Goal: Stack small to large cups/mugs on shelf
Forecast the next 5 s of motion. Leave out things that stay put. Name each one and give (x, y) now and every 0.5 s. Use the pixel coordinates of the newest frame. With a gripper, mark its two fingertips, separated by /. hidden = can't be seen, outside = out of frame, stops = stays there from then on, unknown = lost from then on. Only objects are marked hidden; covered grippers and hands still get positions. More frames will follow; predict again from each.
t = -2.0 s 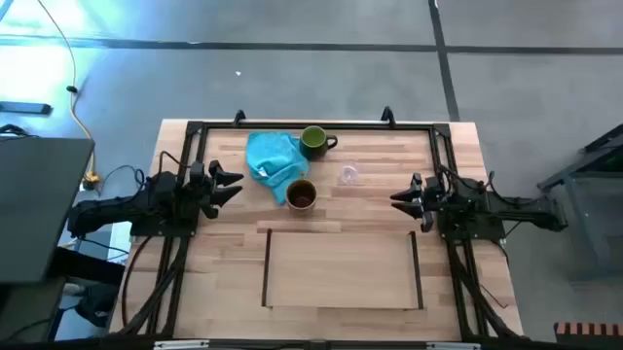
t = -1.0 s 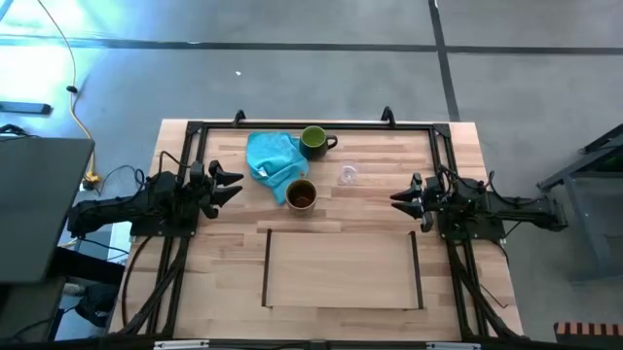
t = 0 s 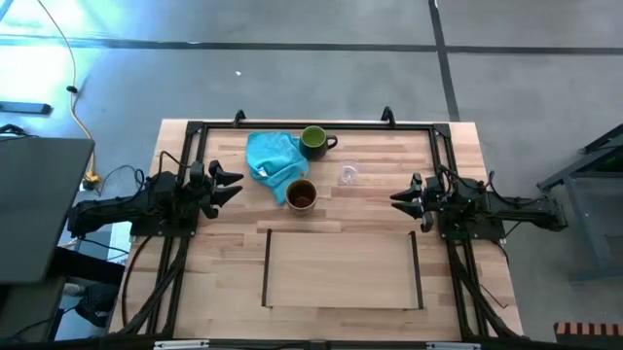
robot's left gripper: (244, 178)/(243, 188) (244, 178)/(243, 188) (245, 182)/(242, 191) (245, 183)/(242, 191) (245, 189)/(241, 196) (246, 193)/(242, 196) (239, 196)/(231, 203) (239, 186)/(236, 201) (232, 175)/(230, 189) (237, 162)/(235, 177) (253, 176)/(251, 188)
robot's right gripper: (391, 204)/(390, 198) (391, 204)/(390, 198) (390, 199)/(391, 191) (395, 193)/(395, 185) (429, 177)/(425, 170) (429, 176)/(424, 171) (401, 189)/(399, 184) (402, 196)/(400, 189) (405, 190)/(403, 183) (398, 177)/(398, 170) (393, 169)/(396, 165)

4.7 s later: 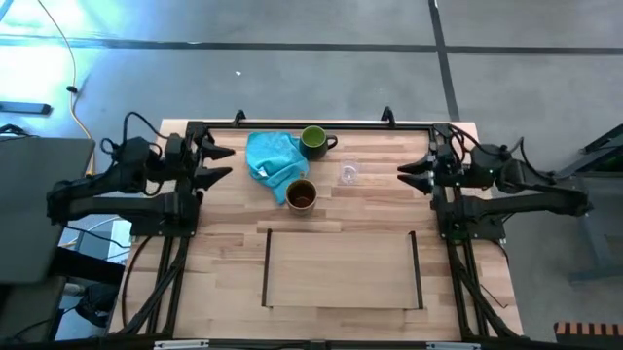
robot's left gripper: (238, 153)/(236, 168) (255, 178)/(254, 190) stops
robot's right gripper: (395, 176)/(396, 169) (384, 167)/(388, 164) (364, 155)/(368, 152) (359, 160)/(361, 154) (353, 157)/(355, 152) stops

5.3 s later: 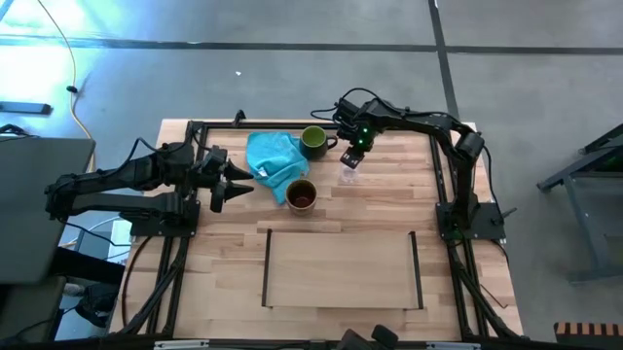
small clear plastic cup: (349, 174) (349, 174) (351, 174) (358, 176) (365, 174) (372, 184) (379, 193) (384, 205) (385, 220) (386, 235) (386, 249)
robot's right gripper: (353, 159)/(356, 155) (355, 157)/(356, 156) (358, 158)/(359, 158) (364, 161)/(364, 161) (373, 159)/(373, 159) (383, 162)/(383, 162) (391, 173)/(391, 173) (390, 191)/(390, 191) (391, 204)/(391, 204) (391, 215)/(391, 215) (391, 228)/(391, 228)

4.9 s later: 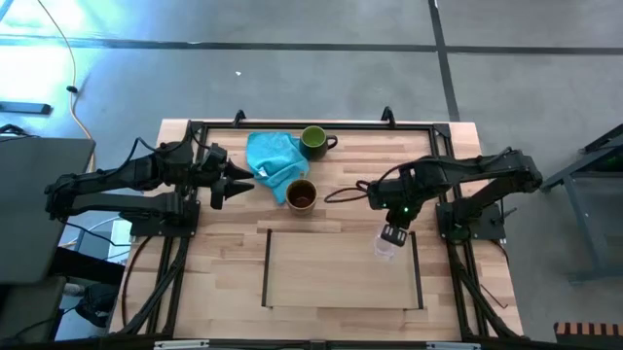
small clear plastic cup: (386, 247) (386, 257) (387, 263) (386, 267) (386, 264) (387, 269) stops
robot's right gripper: (391, 226)/(391, 226) (394, 236)/(394, 236) (395, 242)/(395, 242) (394, 247)/(394, 247) (392, 245)/(392, 245) (394, 249)/(394, 249) (395, 251)/(395, 251) (395, 251)/(395, 251) (395, 253)/(395, 253) stops

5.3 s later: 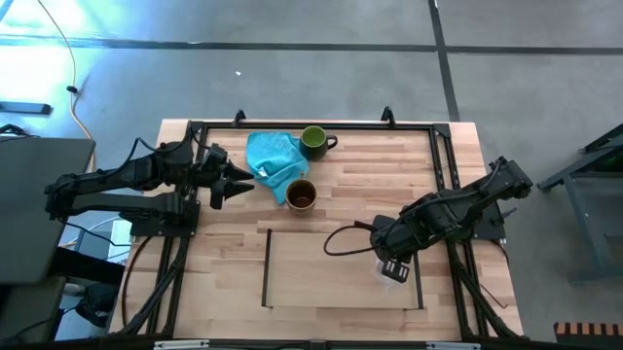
robot's left gripper: (255, 178)/(255, 187) (255, 178)/(255, 187) (255, 178)/(255, 187) (255, 177)/(255, 187) (255, 178)/(255, 187) (254, 170)/(256, 179) (265, 174)/(269, 183) (279, 155)/(286, 162) (277, 151)/(283, 155) (277, 157)/(282, 161) (274, 166)/(280, 171)
robot's right gripper: (392, 255)/(393, 252) (390, 256)/(393, 248) (390, 256)/(394, 247) (392, 254)/(397, 243) (365, 220)/(370, 210) (344, 163)/(350, 156) (345, 145)/(351, 139) (348, 132)/(355, 126) (346, 124)/(352, 121) (325, 117)/(331, 117) (320, 121)/(328, 120)

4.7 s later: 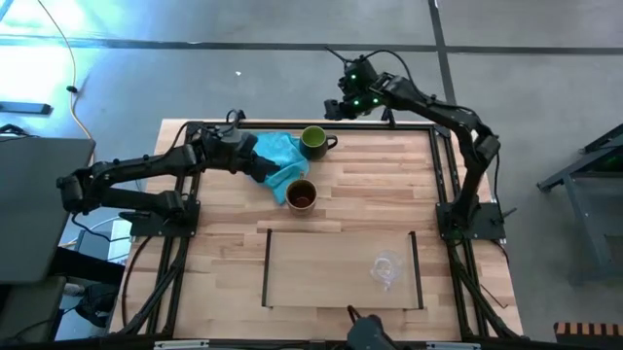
robot's left gripper: (275, 164)/(281, 168) (274, 167)/(279, 172) (272, 170)/(278, 174) (272, 171)/(278, 176) (272, 171)/(278, 176) (273, 173)/(278, 178) (273, 175)/(277, 180) (273, 175)/(277, 180) (272, 177)/(277, 182) (275, 173)/(280, 177) (275, 172)/(280, 176)
robot's right gripper: (324, 117)/(331, 117) (320, 124)/(327, 124) (323, 133)/(329, 132) (322, 143)/(329, 142) (321, 139)/(329, 139) (319, 141)/(326, 142) (309, 152)/(315, 149) (305, 154)/(311, 151) (327, 154)/(329, 147) (327, 152)/(327, 145) (311, 147)/(312, 139)

